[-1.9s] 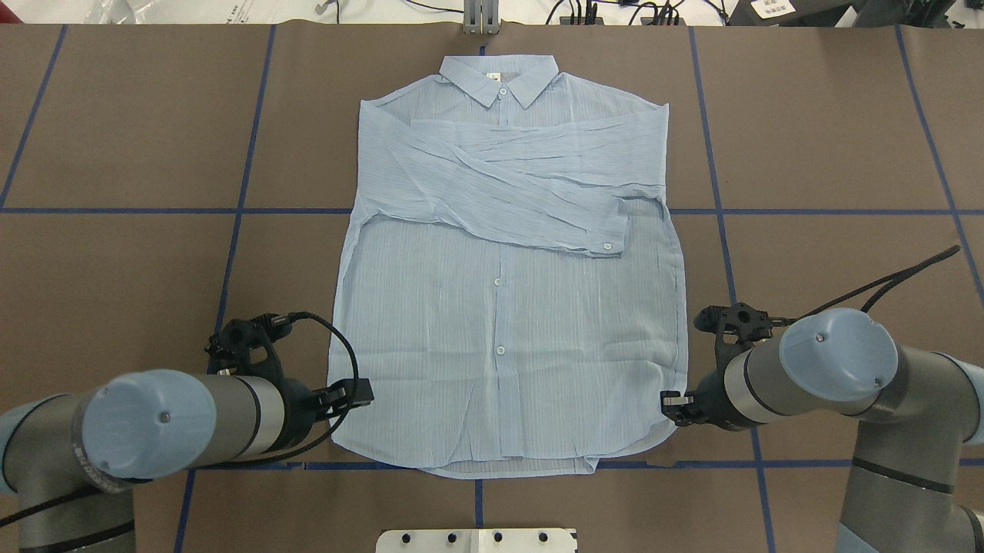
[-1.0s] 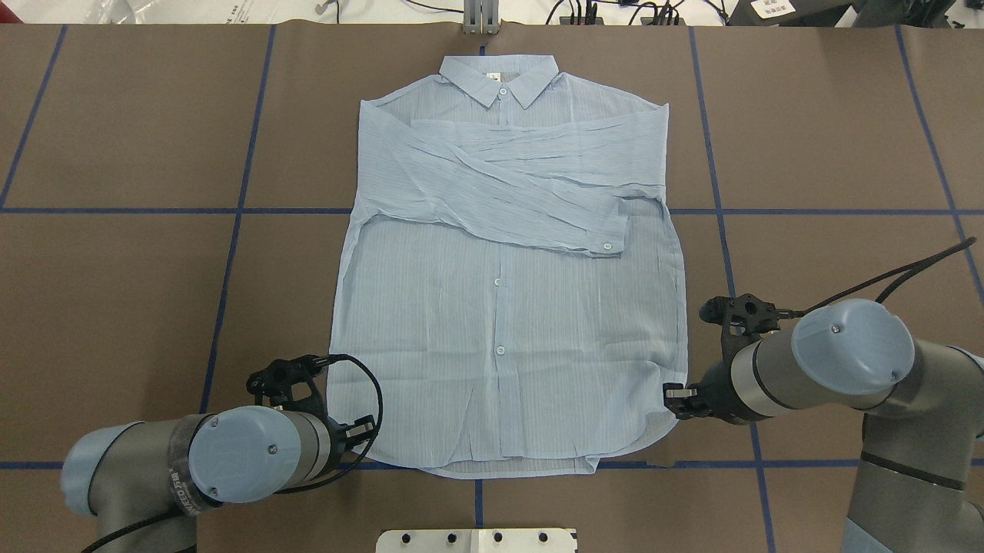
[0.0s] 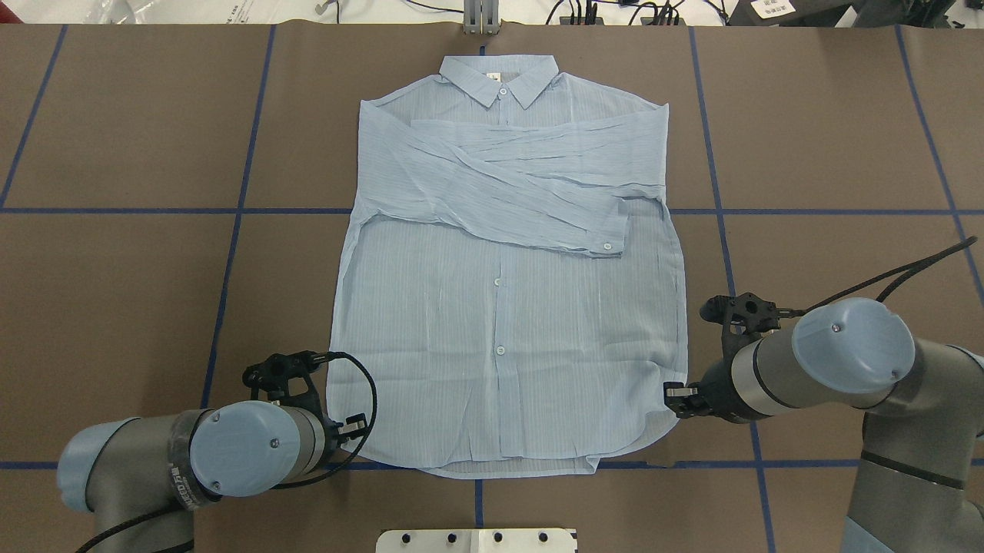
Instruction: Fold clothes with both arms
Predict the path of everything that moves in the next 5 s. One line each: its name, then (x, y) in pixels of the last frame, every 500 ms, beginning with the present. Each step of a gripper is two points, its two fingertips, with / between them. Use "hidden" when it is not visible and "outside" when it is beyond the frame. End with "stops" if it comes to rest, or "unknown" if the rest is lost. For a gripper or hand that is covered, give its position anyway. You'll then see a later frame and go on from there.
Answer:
robot's left gripper: (318, 440)/(344, 432) (321, 440)/(346, 433) (329, 437)/(342, 433) (336, 418)/(336, 418) (340, 411)/(340, 411) (328, 383)/(328, 383) (323, 376)/(323, 376) (321, 373)/(321, 373) (326, 379)/(326, 379) (328, 387)/(328, 387) (319, 393)/(319, 393)
robot's right gripper: (679, 410)/(680, 410) (681, 409)/(682, 409) (683, 407)/(683, 407) (684, 399)/(685, 399) (695, 377)/(696, 378) (702, 366)/(702, 366) (711, 354)/(711, 354) (718, 346)/(718, 346) (718, 344)/(719, 344) (716, 350)/(716, 350) (725, 356)/(725, 356)

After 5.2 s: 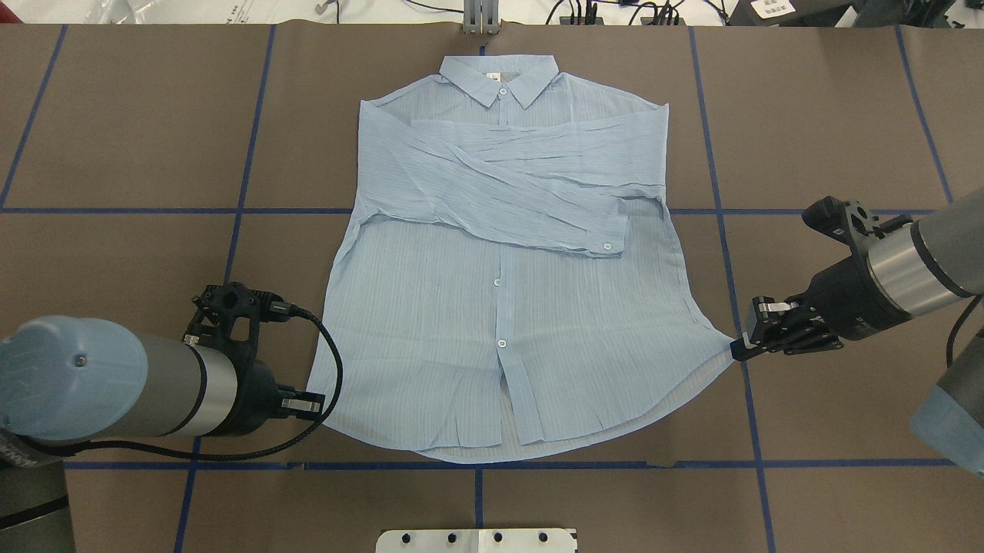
light blue button-up shirt: (514, 273) (514, 276) (514, 279) (514, 274) (515, 268) (515, 264) (515, 258) (515, 251) (515, 247) (515, 235) (516, 208)
robot's left gripper: (311, 401)/(311, 401) (323, 419)/(323, 419) (326, 422)/(326, 422) (318, 406)/(318, 406) (311, 389)/(311, 389) (308, 382)/(308, 382) (306, 377)/(306, 377) (303, 374)/(303, 374) (303, 369)/(303, 369) (303, 336)/(303, 336) (329, 266)/(329, 266)
robot's right gripper: (733, 353)/(733, 353) (737, 355)/(738, 355) (740, 351)/(741, 351) (748, 340)/(748, 340) (750, 335)/(751, 336) (754, 332)/(755, 332) (758, 329)/(758, 329) (760, 325)/(760, 325) (758, 319)/(759, 319) (754, 293)/(754, 293) (743, 223)/(743, 223)

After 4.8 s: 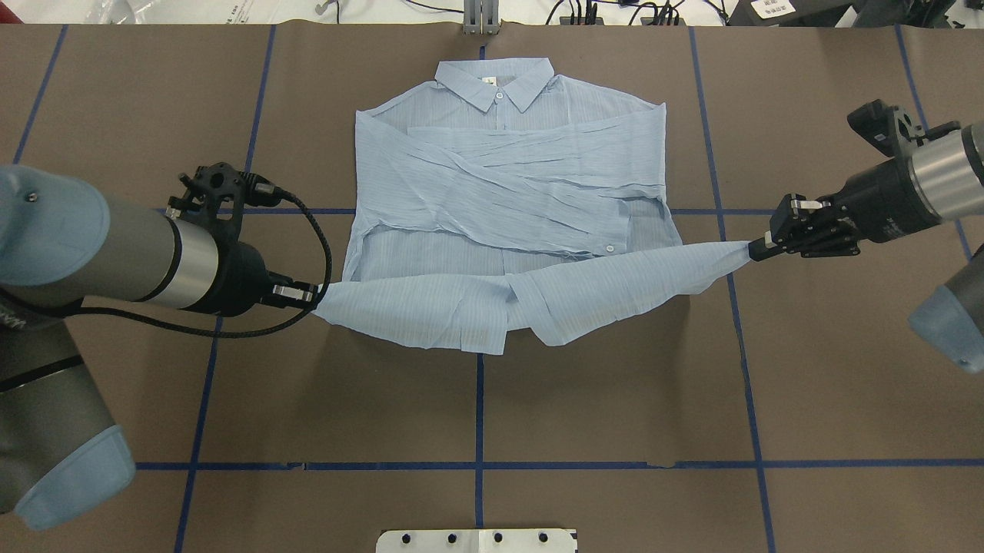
light blue button-up shirt: (515, 217) (516, 199) (510, 185) (507, 175) (504, 167) stops
robot's left gripper: (314, 301)/(314, 301) (329, 222)/(329, 222) (317, 153)/(317, 153) (327, 124)/(327, 124) (324, 117)/(324, 117) (335, 109)/(335, 109) (339, 106)/(339, 106) (340, 101)/(340, 101) (342, 98)/(342, 98) (341, 98)/(342, 98) (322, 98)/(351, 97)
robot's right gripper: (750, 254)/(750, 255) (728, 185)/(728, 185) (716, 125)/(716, 125) (693, 84)/(693, 84) (672, 68)/(672, 68) (660, 88)/(660, 89) (669, 100)/(670, 100) (676, 92)/(676, 92) (665, 81)/(666, 81) (653, 83)/(664, 89) (662, 104)/(701, 120)

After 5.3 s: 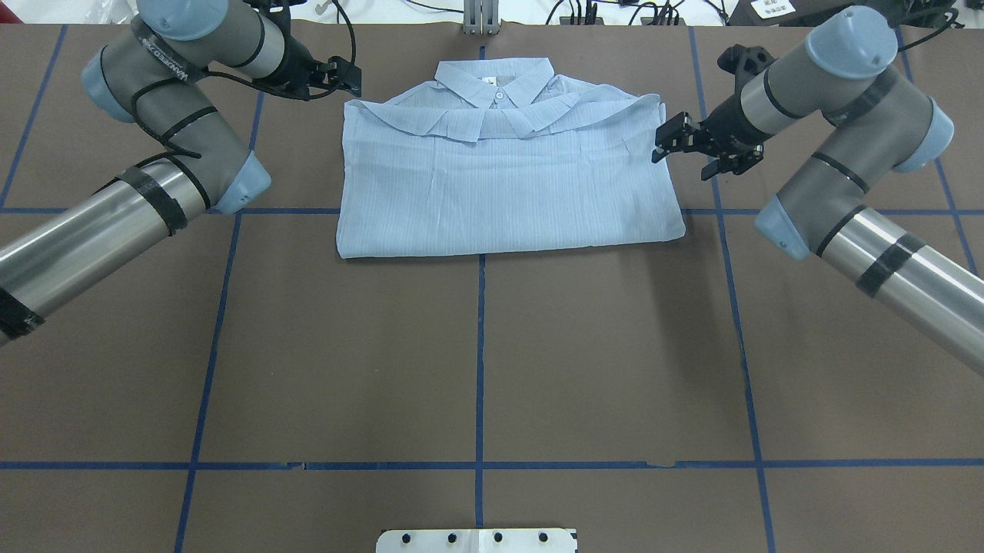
light blue button-up shirt: (506, 167) (506, 167) (506, 167) (511, 170) (542, 191) (616, 272) (650, 353) (653, 373) stops
robot's left gripper: (311, 95)/(358, 93) (309, 95)/(357, 92) (308, 96)/(356, 93) (306, 98)/(354, 94) (300, 102)/(347, 98) (295, 107)/(342, 102) (292, 110)/(340, 104) (303, 112)/(350, 105) (372, 199)/(419, 180) (427, 292)/(477, 269) (438, 314)/(485, 292)
robot's right gripper: (656, 155)/(701, 171) (655, 206)/(697, 218) (659, 216)/(680, 222) (673, 218)/(674, 218) (724, 268)/(724, 268) (784, 398)/(784, 398) outside (717, 539)/(736, 531) (707, 353)/(747, 352) (725, 258)/(765, 267) (722, 242)/(763, 252)

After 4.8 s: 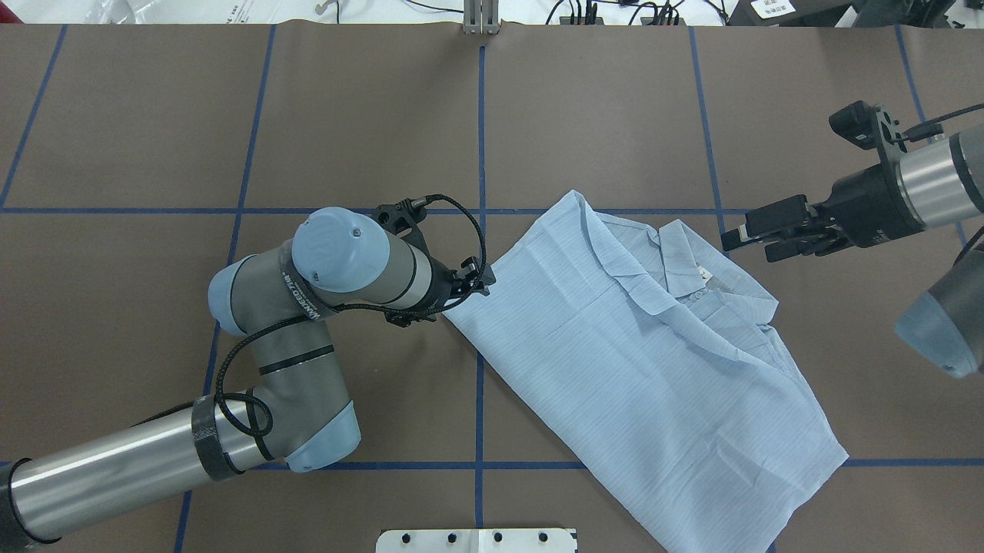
light blue button-up shirt: (653, 373) (653, 373) (653, 373) (653, 373) (653, 373) (653, 373) (653, 373) (653, 373) (653, 373) (646, 369) (619, 351)
robot's left gripper: (435, 312)/(484, 290) (440, 313)/(484, 292) (446, 312)/(481, 295) (459, 306)/(470, 302) (452, 309)/(470, 300) (435, 314)/(479, 294) (435, 315)/(479, 295) (437, 315)/(477, 296) (441, 316)/(477, 299) (449, 316)/(474, 304) (465, 310)/(466, 310)

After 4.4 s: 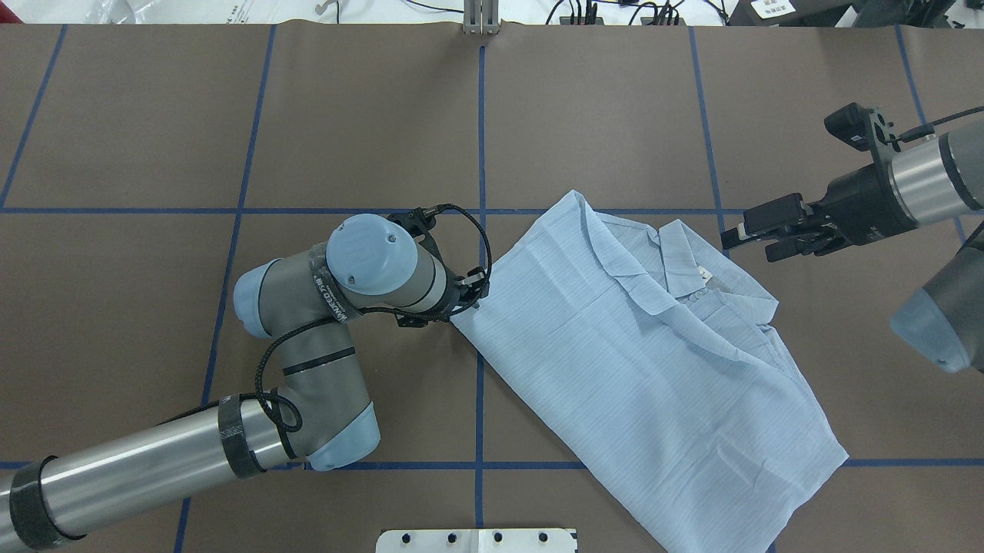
light blue button-up shirt: (653, 373) (626, 356) (598, 338) (565, 313) (522, 272) (518, 267) stops
robot's left gripper: (447, 315)/(474, 303) (461, 313)/(469, 309) (449, 272)/(450, 272) (404, 173)/(404, 173) (412, 113)/(412, 113) (418, 98)/(419, 97) (407, 97)/(428, 89) (402, 86)/(450, 70) (356, 150)/(408, 131) (358, 319)/(408, 294) (382, 410)/(429, 383)
robot's right gripper: (723, 243)/(764, 254) (724, 242)/(765, 253) (728, 240)/(769, 251) (733, 234)/(773, 246) (734, 229)/(775, 241) (733, 227)/(774, 239) (731, 226)/(772, 239) (734, 229)/(775, 241) (738, 239)/(779, 252) (734, 253)/(775, 265) (727, 270)/(771, 282)

